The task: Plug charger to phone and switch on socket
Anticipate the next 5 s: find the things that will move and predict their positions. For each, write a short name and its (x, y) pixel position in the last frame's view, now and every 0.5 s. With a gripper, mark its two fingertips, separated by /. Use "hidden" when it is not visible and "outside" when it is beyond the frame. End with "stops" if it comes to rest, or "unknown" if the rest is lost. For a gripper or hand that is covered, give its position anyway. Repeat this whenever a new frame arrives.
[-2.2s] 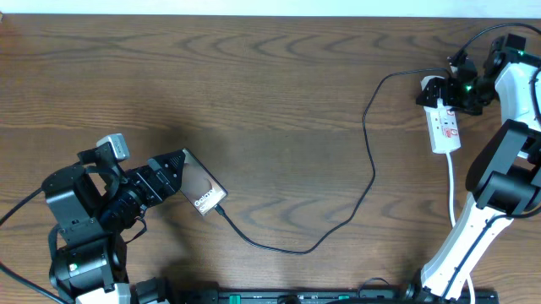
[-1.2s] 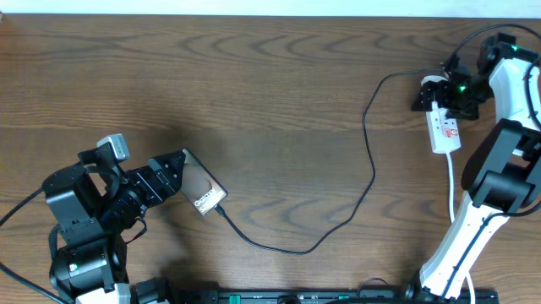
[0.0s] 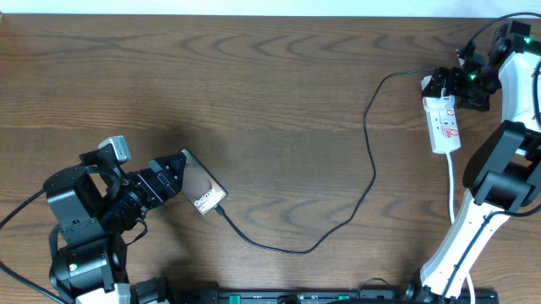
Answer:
robot's right gripper: (424, 94)/(457, 105) (423, 94)/(456, 105) (420, 96)/(452, 107) (420, 96)/(452, 107) (418, 101)/(450, 111) (418, 101)/(449, 111) (417, 102)/(448, 112) (414, 103)/(446, 112) (414, 101)/(447, 112) (424, 99)/(455, 114) (454, 85)/(495, 102)

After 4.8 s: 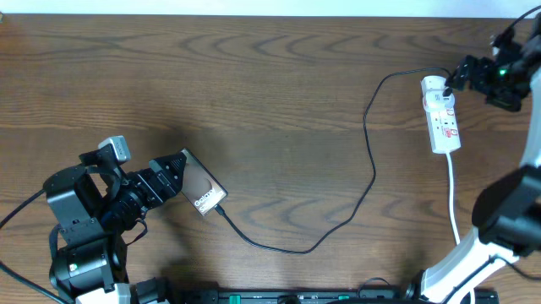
robot's left gripper: (157, 167)/(184, 155) (157, 167)/(184, 155) (157, 167)/(184, 155) (159, 168)/(185, 155) (168, 173)/(196, 162) (140, 181)/(180, 174) (144, 173)/(180, 168) (147, 179)/(184, 174) (150, 175)/(191, 178) stops
robot's right gripper: (448, 83)/(486, 99) (453, 91)/(495, 110) (456, 91)/(499, 112) stops

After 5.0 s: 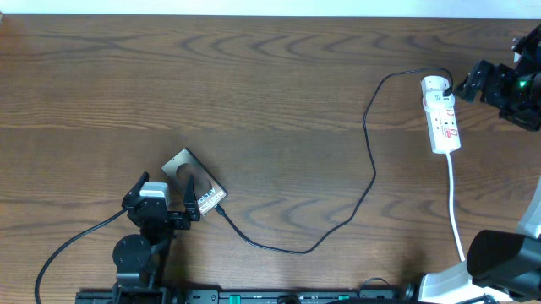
robot's right gripper: (456, 91)/(500, 112) (469, 67)/(518, 82) (402, 60)/(467, 27) (375, 142)/(427, 119) (364, 181)/(408, 161) (377, 179)/(423, 168) (383, 175)/(429, 170) stops

